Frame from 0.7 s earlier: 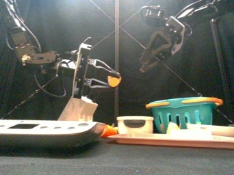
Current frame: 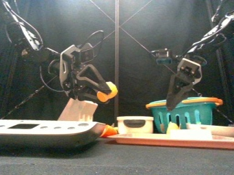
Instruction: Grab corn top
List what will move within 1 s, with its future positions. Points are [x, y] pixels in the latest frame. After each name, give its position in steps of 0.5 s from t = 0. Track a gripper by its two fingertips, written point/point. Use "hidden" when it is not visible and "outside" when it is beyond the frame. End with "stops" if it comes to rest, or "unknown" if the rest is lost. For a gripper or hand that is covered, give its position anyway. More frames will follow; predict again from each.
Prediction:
right gripper: [169, 111]/[170, 108] [173, 128]/[173, 125] [174, 133]/[174, 130]

